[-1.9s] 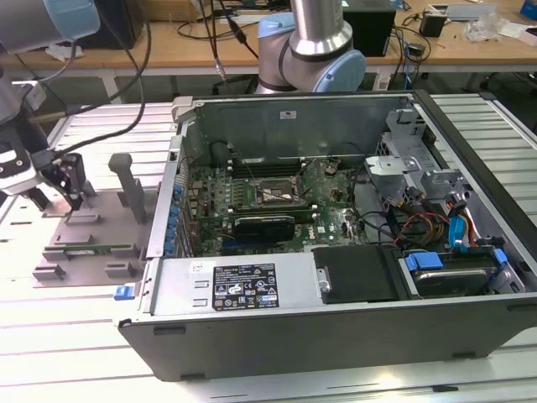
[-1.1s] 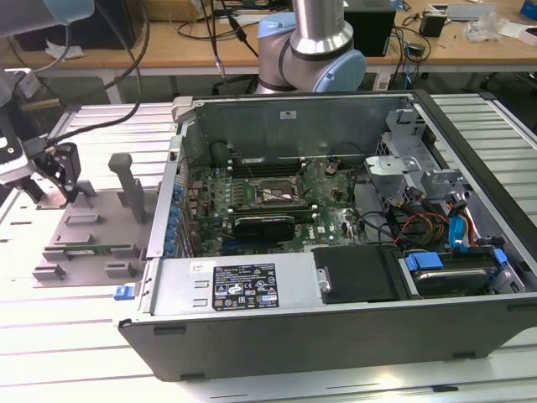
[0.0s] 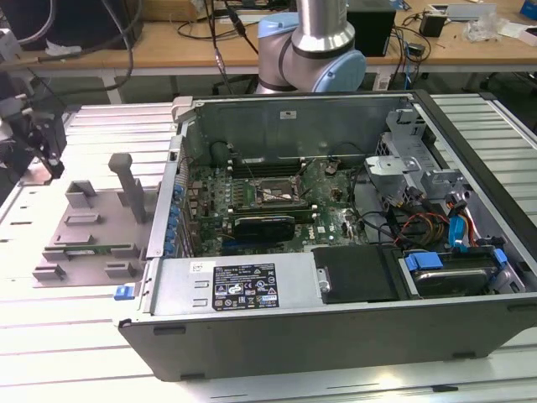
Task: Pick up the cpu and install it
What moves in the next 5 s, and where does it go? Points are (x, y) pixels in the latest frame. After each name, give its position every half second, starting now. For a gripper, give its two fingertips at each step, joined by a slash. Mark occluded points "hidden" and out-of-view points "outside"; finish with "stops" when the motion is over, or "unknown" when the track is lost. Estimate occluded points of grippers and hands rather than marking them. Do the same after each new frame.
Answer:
square silver CPU: (36, 175) (18, 149) (9, 132) (12, 131) (16, 130) (24, 130) (34, 129) (46, 128) (63, 128) (79, 127) (96, 126)
gripper: (57, 176)/(26, 177) (42, 152)/(9, 153) (28, 128)/outside (28, 128)/outside (39, 127)/(4, 128) (47, 127)/(11, 128) (57, 127)/(21, 128) (73, 127)/(37, 128) (85, 127)/(50, 128) (97, 126)/(62, 127) (117, 126)/(83, 127)

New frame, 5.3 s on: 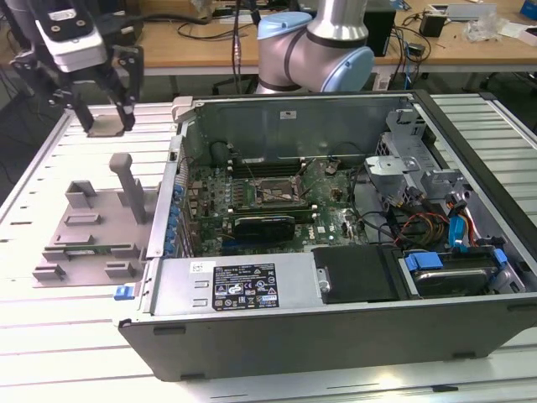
square silver CPU: (106, 126) (123, 125) (142, 124) (171, 123) (194, 122) (214, 121) (233, 121) (255, 120) (270, 123) (277, 127) (279, 134)
gripper: (128, 126)/(93, 127) (147, 125)/(113, 126) (166, 125)/(132, 126) (190, 125)/(156, 126) (212, 124)/(178, 125) (235, 124)/(202, 125) (255, 124)/(221, 125) (277, 123)/(244, 124) (290, 125)/(257, 126) (295, 132)/(263, 133) (297, 138)/(265, 139)

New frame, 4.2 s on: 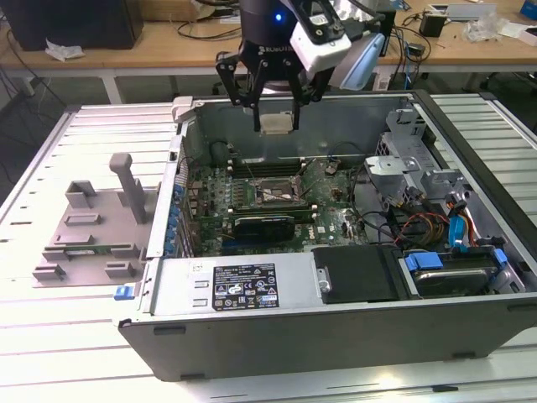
square silver CPU: (276, 123) (278, 130) (280, 136) (282, 143) (283, 149) (283, 154) (283, 158) (281, 159) (279, 158) stops
gripper: (293, 127)/(260, 128) (296, 135)/(264, 136) (298, 141)/(266, 142) (299, 146)/(268, 147) (299, 150)/(269, 151) (298, 157)/(269, 158) (298, 161)/(269, 162) (296, 162)/(268, 163) (292, 160)/(265, 161) stops

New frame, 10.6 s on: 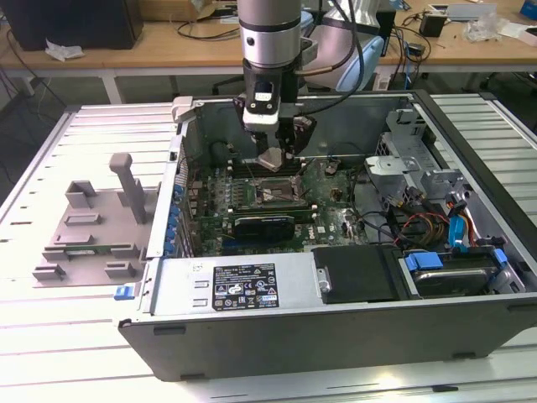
square silver CPU: (271, 159) (271, 159) (271, 160) (271, 160) (271, 161) (272, 161) (272, 162) (272, 165) (272, 171) (273, 177) (273, 181)
gripper: (286, 166)/(264, 156) (284, 167)/(266, 155) (284, 168)/(267, 155) (283, 170)/(268, 155) (281, 171)/(270, 155) (279, 172)/(271, 155) (277, 173)/(273, 156) (277, 177)/(273, 160) (276, 182)/(273, 165) (277, 187)/(274, 170) (277, 192)/(275, 175)

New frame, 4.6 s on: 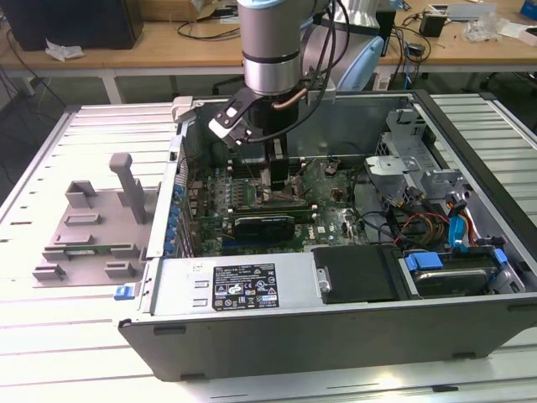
square silver CPU: (273, 178) (273, 182) (274, 184) (274, 185) stops
gripper: (277, 188)/(274, 171) (277, 193)/(275, 176) (278, 194)/(275, 178) (278, 195)/(275, 178) (278, 196)/(275, 179) (277, 198)/(275, 182) stops

